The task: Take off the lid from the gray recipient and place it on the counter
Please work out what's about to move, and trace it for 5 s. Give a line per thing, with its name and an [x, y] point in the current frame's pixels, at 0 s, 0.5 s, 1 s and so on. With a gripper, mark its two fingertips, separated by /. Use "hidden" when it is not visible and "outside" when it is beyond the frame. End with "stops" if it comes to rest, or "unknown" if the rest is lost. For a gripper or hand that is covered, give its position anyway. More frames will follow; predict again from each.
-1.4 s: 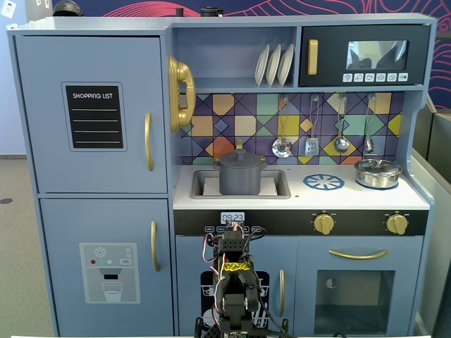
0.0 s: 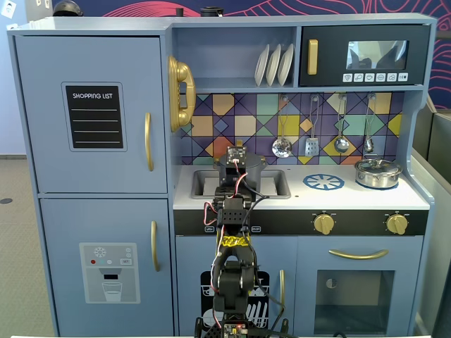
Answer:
gray pot lid: [240, 159] [240, 159] [240, 159] [240, 159] [240, 158] [252, 146] [289, 165] [312, 182] [312, 192] stops
black robot gripper: [233, 176]/[242, 176] [233, 168]/[245, 168] [234, 161]/[248, 161] [236, 155]/[248, 155] [237, 153]/[243, 153] [249, 142]/[256, 142] [286, 161]/[292, 161] [308, 178]/[315, 179] [309, 186]/[317, 187] [303, 189]/[316, 191] [277, 206]/[287, 207]

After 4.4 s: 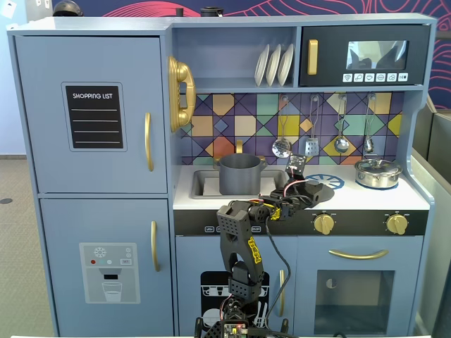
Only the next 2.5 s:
black robot gripper: [308, 186]/[321, 187] [282, 203]/[293, 204] [256, 220]/[264, 220] [234, 236]/[240, 236] [231, 246]/[237, 246] [231, 246]/[237, 246]

